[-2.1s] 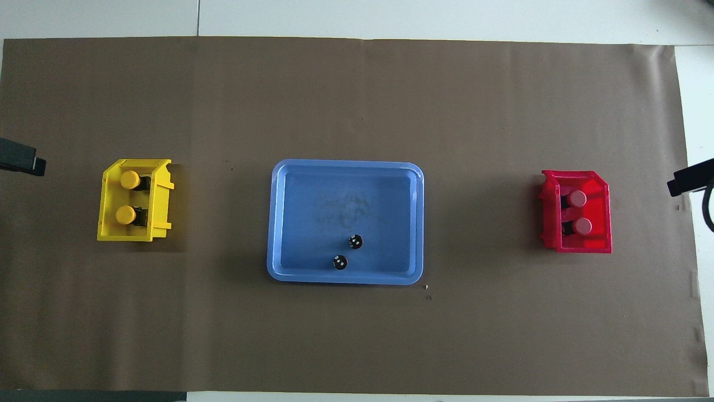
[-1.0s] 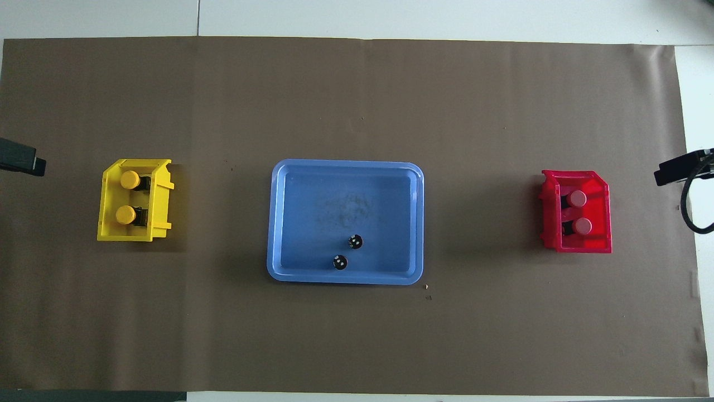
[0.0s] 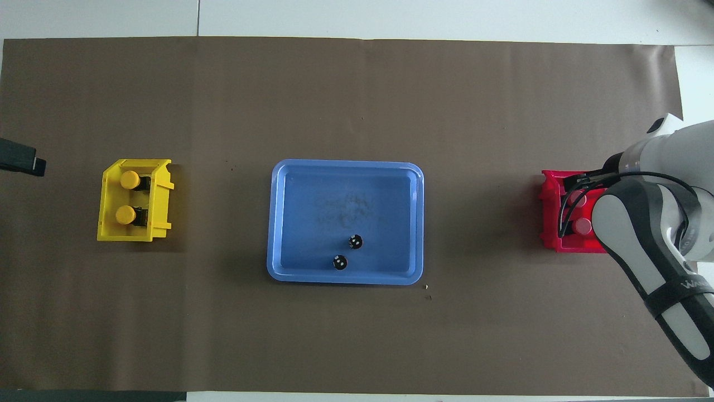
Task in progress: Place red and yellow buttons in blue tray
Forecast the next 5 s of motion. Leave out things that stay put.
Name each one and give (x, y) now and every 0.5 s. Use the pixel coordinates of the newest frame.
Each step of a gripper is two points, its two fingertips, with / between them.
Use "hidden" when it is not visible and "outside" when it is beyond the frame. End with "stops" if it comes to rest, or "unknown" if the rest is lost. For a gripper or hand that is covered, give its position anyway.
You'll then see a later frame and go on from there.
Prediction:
red button with black base: (575, 199) (575, 199) (575, 199) (575, 199) (570, 196) (493, 162) hidden hidden hidden (356, 195) (356, 195)
robot's left gripper: (36, 167)/outside (36, 167)/outside (36, 167)/outside (36, 167)/outside (36, 167)/outside (34, 162)/outside (102, 159)/(49, 159) (124, 162)/(93, 164) (125, 163)/(96, 165) (140, 172)/(112, 174) (140, 178)/(122, 179)
robot's right gripper: (598, 180)/(568, 185) (593, 187)/(564, 191) (593, 192)/(564, 196) (590, 196)/(563, 200) (588, 194)/(570, 197) (538, 150)/(515, 152) (366, 191)/(347, 189) (365, 193)/(347, 191) (383, 180)/(347, 175) (552, 172)/(502, 176) (609, 216)/(575, 221)

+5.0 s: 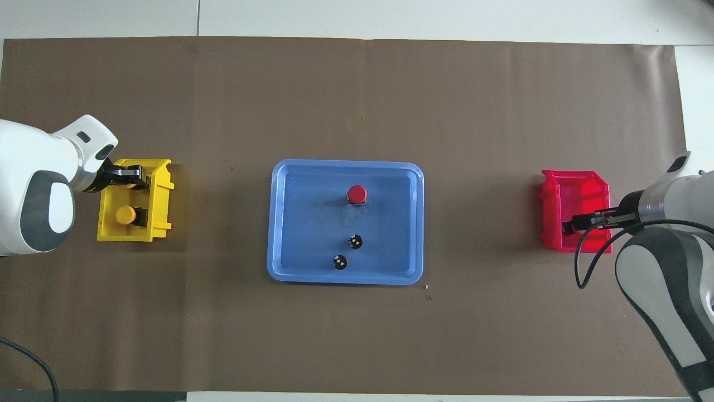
red button with black base: (578, 227) (578, 227) (578, 227) (578, 227) (581, 214) (589, 184) hidden hidden hidden (397, 190) (397, 190)
yellow button with black base: (135, 181) (144, 168) (217, 161) (309, 191) hidden (320, 198) stops
robot's left gripper: (139, 178)/(121, 179) (109, 158)/(88, 159) (243, 156)/(224, 159) (318, 188)/(300, 191) (328, 194)/(308, 197) (316, 186)/(272, 190) (143, 171)/(87, 167) (72, 171)/(14, 165) (114, 192)/(78, 193) (131, 198)/(100, 199) (137, 206)/(107, 207)
robot's right gripper: (610, 216)/(576, 221) (599, 211)/(569, 215) (595, 215)/(567, 219) (587, 221)/(565, 224) (602, 212)/(584, 216) (561, 161)/(538, 164) (397, 183)/(378, 181) (408, 186)/(390, 184) (420, 184)/(393, 179) (555, 157)/(499, 149) outside/(675, 183)

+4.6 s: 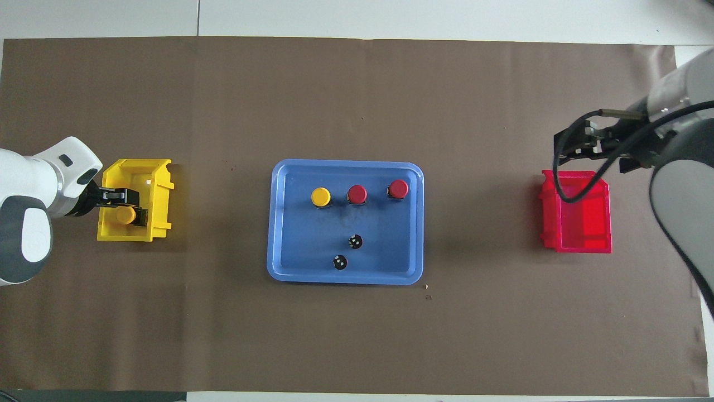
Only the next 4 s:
yellow button with black base: (131, 216) (131, 216) (127, 200) (146, 174) (217, 181) (280, 202) (287, 201) stops
robot's left gripper: (133, 200)/(103, 201) (138, 208)/(108, 209) (134, 208)/(116, 209) (128, 160)/(107, 160) (244, 173)/(224, 176) (288, 196)/(269, 200) (293, 195)/(274, 199) (288, 179)/(252, 187) (193, 155)/(142, 160)
robot's right gripper: (628, 166)/(567, 160) outside/(673, 179) outside/(659, 179) outside/(660, 179) outside/(657, 180) outside/(658, 181) stops

